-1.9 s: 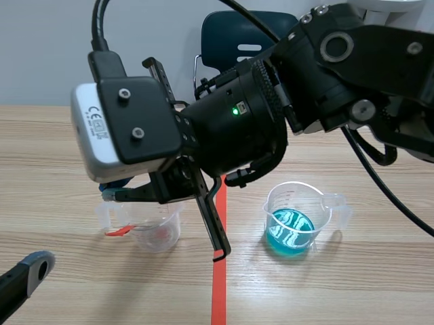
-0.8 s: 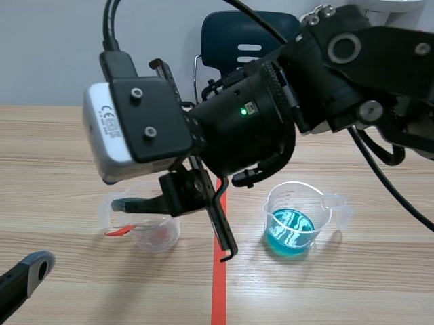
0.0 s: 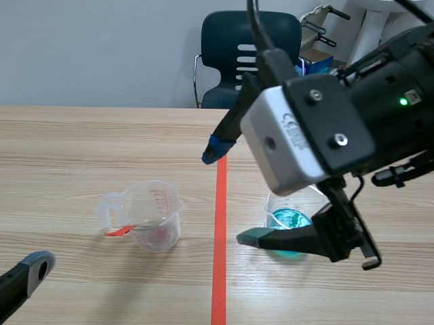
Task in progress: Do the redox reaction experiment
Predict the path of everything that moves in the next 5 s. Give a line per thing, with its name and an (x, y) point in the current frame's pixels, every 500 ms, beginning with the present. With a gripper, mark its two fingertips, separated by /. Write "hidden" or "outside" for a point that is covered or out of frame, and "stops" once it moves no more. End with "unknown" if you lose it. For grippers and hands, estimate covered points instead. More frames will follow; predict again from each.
robot's right gripper: (238, 228)/(211, 158) (271, 237)/(239, 160) (242, 196)/(220, 120) (202, 209)/(179, 132) (165, 240)/(141, 164) (153, 250)/(131, 180) (140, 248)/(120, 180) (136, 237)/(122, 190) (130, 216)/(128, 210) (130, 213)/(130, 213) (149, 212)/(149, 212)

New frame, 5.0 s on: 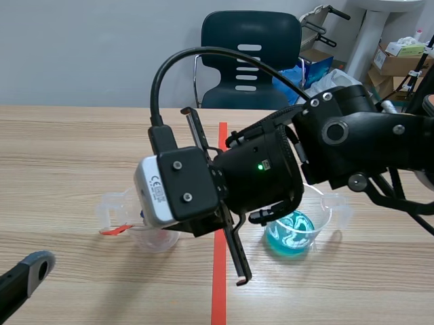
metal strip with red tab: (136, 227) (136, 227) (136, 227) (136, 227) (136, 227) (136, 227) (136, 227) hidden (145, 224) (152, 193) (141, 178)
robot's right gripper: (149, 212)/(149, 212) (191, 185)/(191, 185) (193, 201)/(185, 170) (162, 221)/(143, 143) (137, 245)/(119, 171) (125, 249)/(110, 180) (121, 234)/(113, 193) (117, 214)/(117, 212) (122, 213)/(122, 211) (150, 160)/(150, 158) (143, 128)/(143, 126)

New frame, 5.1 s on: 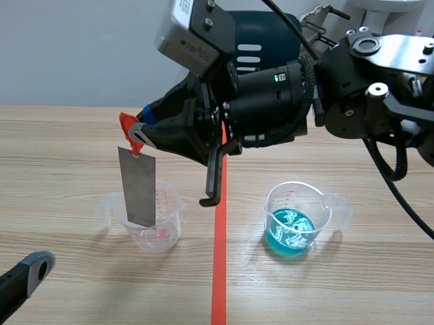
metal strip with red tab: (138, 177) (147, 131) (152, 89) (156, 92) (156, 92) (156, 92) (156, 92) (156, 92) (156, 92) (169, 94) (222, 96)
robot's right gripper: (141, 126)/(142, 125) (158, 65)/(159, 64) outside (177, 1)/outside (177, 1)/outside (177, 1)/outside (177, 1)/outside (177, 1)/outside (177, 1)/outside (177, 1)/outside (256, 8)/(256, 7)

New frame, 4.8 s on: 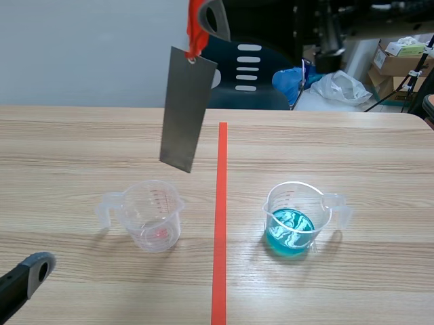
metal strip with red tab: (189, 96) (273, 97) (323, 110) (342, 121) (344, 122) (338, 121) (331, 120) (333, 120) stops
robot's right gripper: (213, 10)/(213, 9) (310, 15)/(310, 15) (371, 15)/(371, 15) (392, 44)/(392, 43) (392, 44)/(392, 43) (385, 43)/(385, 43) (375, 47)/(375, 46) stops

